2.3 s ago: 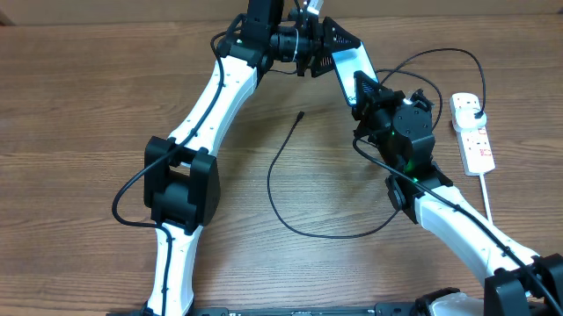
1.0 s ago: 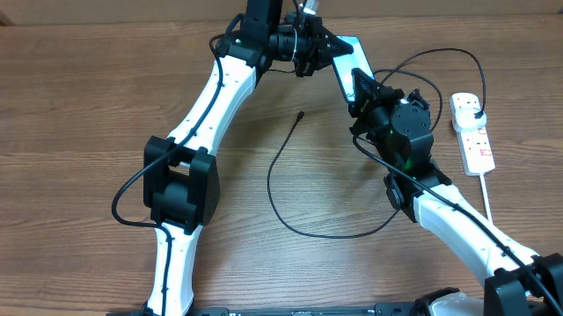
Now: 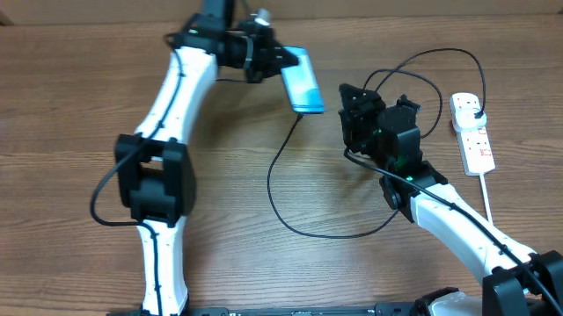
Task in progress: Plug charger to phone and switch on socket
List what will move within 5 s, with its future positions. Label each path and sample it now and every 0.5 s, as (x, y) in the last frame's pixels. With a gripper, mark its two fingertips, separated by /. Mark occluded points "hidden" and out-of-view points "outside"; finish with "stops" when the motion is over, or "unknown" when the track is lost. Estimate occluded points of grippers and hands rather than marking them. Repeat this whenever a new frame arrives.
blue-screen smartphone: (302, 80) (267, 82) (245, 83) stops
robot's left gripper: (293, 61)/(293, 61) (251, 67)/(251, 67) (240, 61)/(240, 61) stops
robot's right gripper: (343, 90)/(344, 112) (332, 144)/(351, 166) (324, 164)/(344, 176) (316, 124)/(332, 134) (302, 110)/(315, 119) (296, 112)/(307, 121) (292, 117)/(302, 125) (288, 118)/(297, 125) (290, 122)/(294, 125) (293, 126)/(293, 126) (296, 130)/(296, 130)

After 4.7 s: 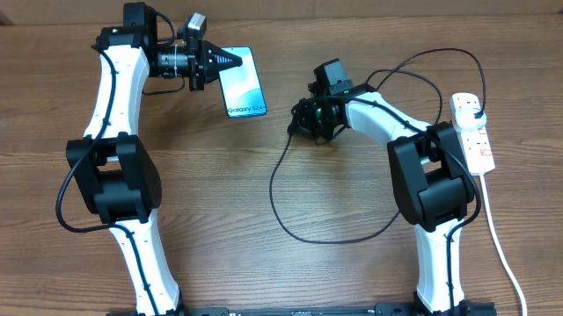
blue-screen smartphone: (242, 83) (242, 83) (245, 83) (249, 88) (253, 95) (261, 100) (265, 100) (266, 97) (272, 98) stops
black charger cable: (378, 142) (381, 142) (384, 142) (388, 139) (391, 138) (390, 143) (384, 149) (379, 150) stops
robot's left gripper: (240, 61)/(240, 61) (240, 61)/(240, 61) (241, 61)/(241, 61) (252, 66)/(252, 66) (252, 75)/(253, 74) (266, 79)/(266, 79) (269, 78)/(269, 78) (270, 73)/(270, 73) (277, 76)/(277, 75) stops
robot's right gripper: (293, 130)/(293, 130) (295, 122)/(295, 122) (298, 124)/(298, 124) (300, 114)/(300, 114) (317, 115)/(317, 115) (317, 142)/(317, 142) (295, 160)/(295, 160) (279, 166)/(279, 166) stops

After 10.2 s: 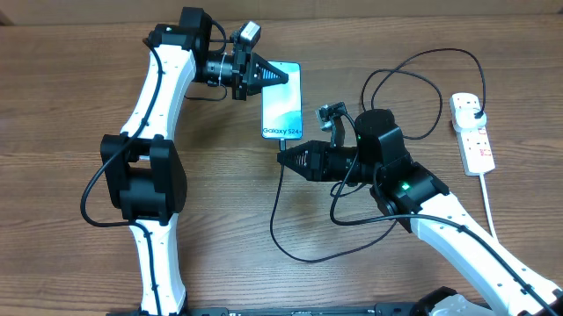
blue-screen smartphone: (281, 100) (282, 100) (284, 101) (275, 110) (262, 117) (253, 127) (253, 141) (253, 145) stops
black charger cable: (378, 151) (378, 151) (378, 151) (375, 154) (371, 156) (369, 159) (369, 163) stops
robot's left gripper: (288, 79)/(288, 79) (288, 79)/(289, 79) (289, 80)/(289, 79) (281, 88)/(281, 88) (262, 104)/(262, 104) (253, 111)/(253, 111) (253, 126)/(253, 126) (253, 127)/(253, 127) stops
robot's right gripper: (282, 155)/(282, 155) (282, 155)/(282, 155) (287, 145)/(294, 146) (289, 143)/(301, 145) (297, 156)/(312, 160) (299, 160)/(315, 165) stops

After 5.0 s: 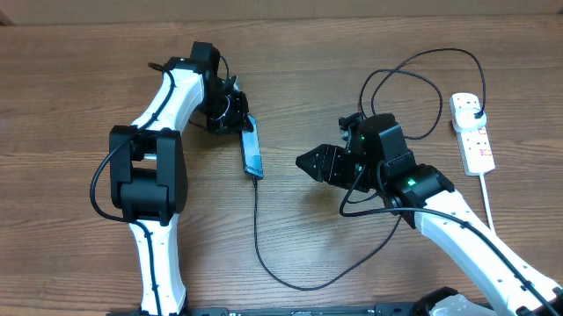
robot's left gripper: (249, 130)/(252, 129) (247, 131)/(253, 128) (247, 131)/(253, 128) (247, 131)/(253, 128) (245, 131)/(252, 129) (243, 131)/(250, 129) (236, 131)/(246, 128) (231, 132)/(244, 128) (228, 133)/(244, 128) (220, 116)/(239, 110) (194, 50)/(221, 44)
robot's right gripper: (300, 162)/(316, 166) (300, 162)/(316, 166) (300, 162)/(316, 166) (301, 163)/(317, 168) (301, 163)/(318, 168) (302, 163)/(318, 167) (302, 163)/(318, 167) (302, 163)/(318, 167) (302, 163)/(319, 168) (303, 164)/(319, 168) (327, 165)/(330, 166)

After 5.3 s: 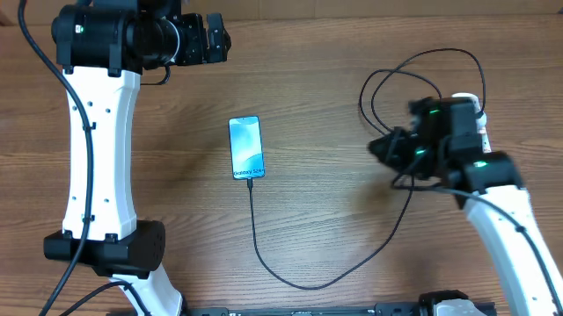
robot's right gripper: (373, 146)/(373, 146) (469, 129)/(469, 129) (503, 127)/(503, 127) (495, 124)/(495, 124) (498, 127)/(498, 127) (492, 133)/(492, 133) (489, 129)/(489, 129) (485, 129)/(485, 129) stops

